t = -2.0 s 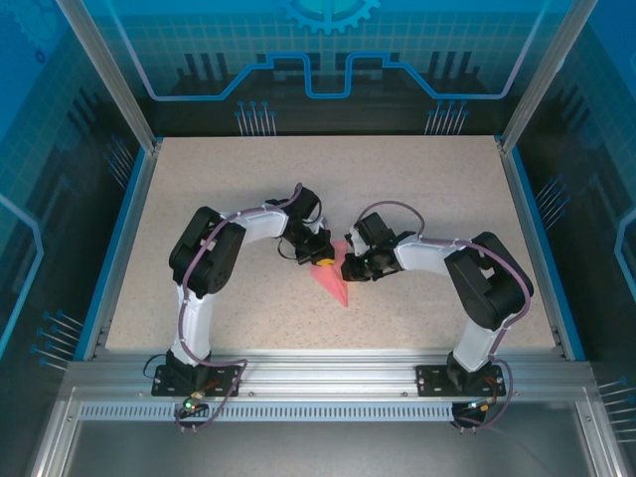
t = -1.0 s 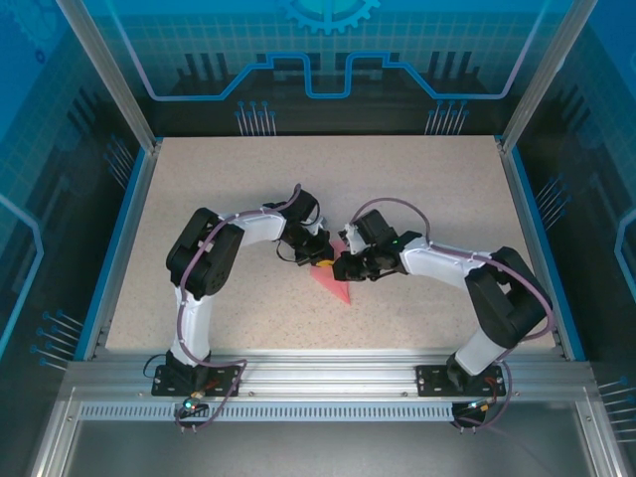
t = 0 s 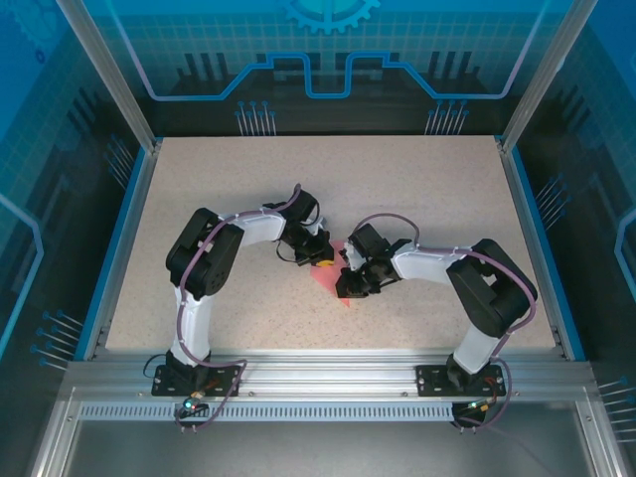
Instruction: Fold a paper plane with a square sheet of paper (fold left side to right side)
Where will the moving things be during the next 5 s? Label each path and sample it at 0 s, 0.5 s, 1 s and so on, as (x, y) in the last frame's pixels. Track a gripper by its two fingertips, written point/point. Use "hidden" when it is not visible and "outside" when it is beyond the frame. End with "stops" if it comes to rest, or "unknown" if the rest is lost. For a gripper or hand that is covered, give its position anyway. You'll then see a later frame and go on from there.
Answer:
robot's left gripper: (332, 264)/(332, 264) (332, 265)/(332, 264) (331, 266)/(331, 266) (331, 266)/(332, 266) (332, 266)/(332, 266) (330, 266)/(331, 266) (338, 272)/(339, 272) (339, 279)/(339, 279) (337, 279)/(337, 279) (331, 268)/(331, 268) (324, 259)/(324, 259)
robot's right gripper: (339, 296)/(341, 296) (340, 298)/(342, 298) (347, 307)/(349, 307) (352, 309)/(352, 309) (342, 287)/(342, 287) stops

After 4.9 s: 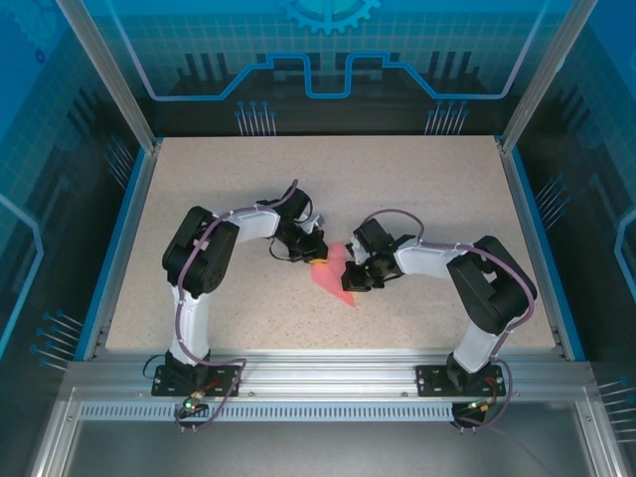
folded pink paper: (332, 268) (331, 268) (330, 269) (329, 271) (329, 274) (330, 275) (332, 260) (335, 241) (333, 237) (333, 240) (339, 242)
robot's left gripper: (325, 260)/(325, 260) (319, 248)/(319, 248) (303, 233)/(307, 232) (290, 226)/(301, 220) (311, 257)/(323, 251) (320, 261)/(332, 256) (332, 254)/(335, 253) (328, 218)/(329, 218) (332, 214)/(333, 213) (331, 218)/(332, 217) (311, 217)/(323, 209)
robot's right gripper: (346, 290)/(346, 290) (346, 289)/(346, 289) (344, 289)/(344, 289) (338, 287)/(345, 288) (347, 272)/(363, 272) (355, 267)/(370, 268) (356, 273)/(379, 276) (344, 276)/(362, 284) (335, 259)/(344, 270) (337, 257)/(341, 260) (344, 262)/(345, 263)

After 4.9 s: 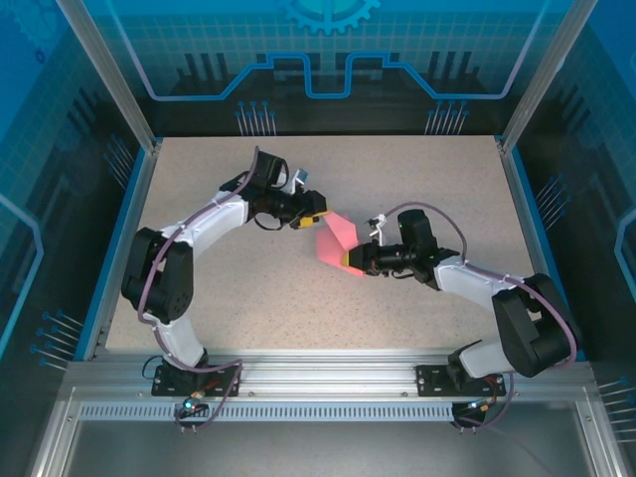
folded pink paper: (339, 243) (338, 238) (337, 233) (331, 246) (338, 260) (338, 261) (338, 261) (340, 263) (344, 265) stops
robot's left gripper: (318, 219)/(328, 212) (285, 208)/(301, 200) (234, 206)/(259, 197) (224, 210)/(251, 200) (239, 225)/(261, 211) (293, 255)/(312, 243) (321, 257)/(336, 248) (334, 250)/(336, 249) (335, 254)/(336, 254) stops
robot's right gripper: (342, 262)/(344, 263) (352, 250)/(354, 250) (369, 240)/(371, 238) (357, 267)/(359, 256) (340, 300)/(360, 268) (355, 267)/(388, 257) (360, 268)/(393, 263) (358, 264)/(388, 262) (356, 253)/(373, 256) (344, 241)/(356, 243) (353, 242)/(358, 243)

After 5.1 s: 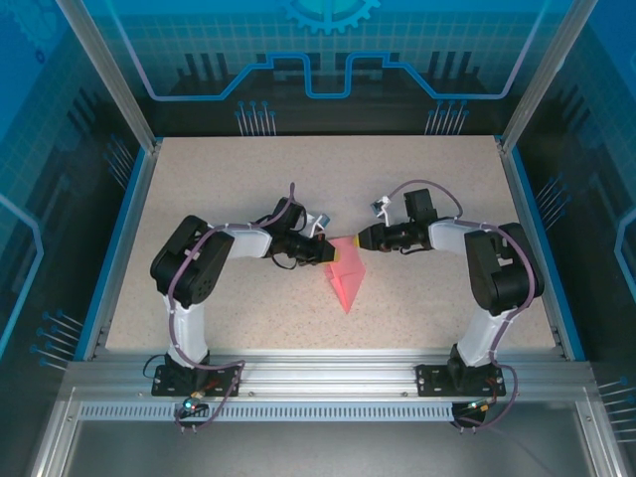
folded pink paper: (345, 269) (346, 270) (348, 269) (348, 270) (346, 274) (337, 278) (329, 273) (328, 271) (330, 269) (333, 267) (336, 266)
robot's left gripper: (337, 259)/(337, 259) (338, 260)/(339, 260) (341, 258)/(341, 258) (341, 259)/(341, 258) (327, 247)/(341, 247) (322, 272)/(340, 283) (321, 295)/(341, 312) (322, 291)/(338, 305) (322, 292)/(330, 299) (327, 297)/(327, 297) (334, 290)/(334, 290)
robot's right gripper: (354, 243)/(358, 244) (353, 246)/(363, 246) (350, 248)/(357, 249) (355, 248)/(357, 248) (358, 254)/(358, 254) (349, 256)/(349, 256) (344, 255)/(344, 255) (343, 256)/(343, 256) (342, 254)/(342, 254) (342, 253)/(348, 254) (366, 238)/(389, 243)

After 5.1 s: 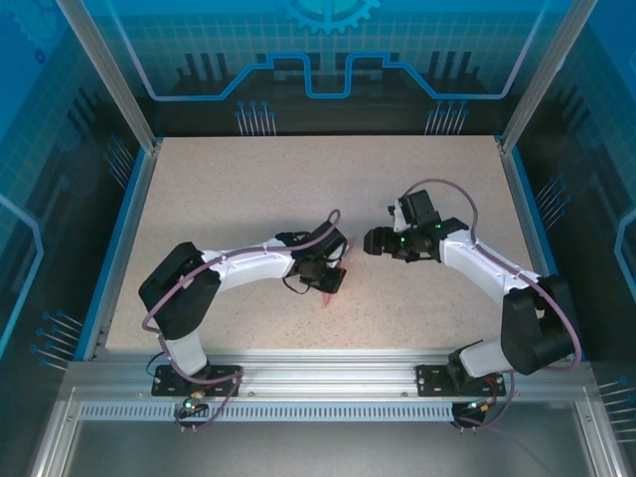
robot's left gripper: (334, 287)/(335, 287) (336, 284)/(336, 284) (337, 285)/(337, 285) (337, 281)/(337, 281) (337, 280)/(337, 280) (337, 281)/(338, 281) (332, 281)/(338, 278) (321, 267)/(328, 262) (325, 263)/(332, 259) (328, 262)/(333, 259) (331, 257)/(331, 257)
robot's right gripper: (368, 246)/(390, 250) (356, 267)/(376, 269) (348, 265)/(363, 270) (342, 263)/(354, 268) (339, 259)/(349, 263) stops

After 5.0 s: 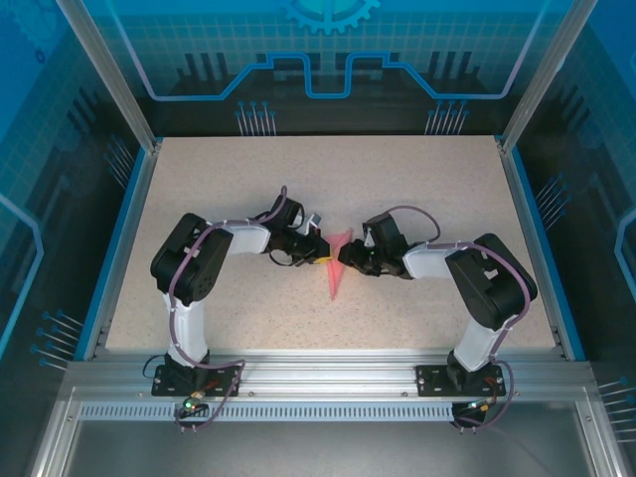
robot's right gripper: (339, 258)/(347, 263) (340, 253)/(352, 259) (335, 236)/(349, 245) (332, 237)/(347, 246) (332, 237)/(347, 246) (331, 235)/(348, 244) (339, 233)/(341, 234) (340, 243)/(341, 243) (342, 246)/(342, 247) stops

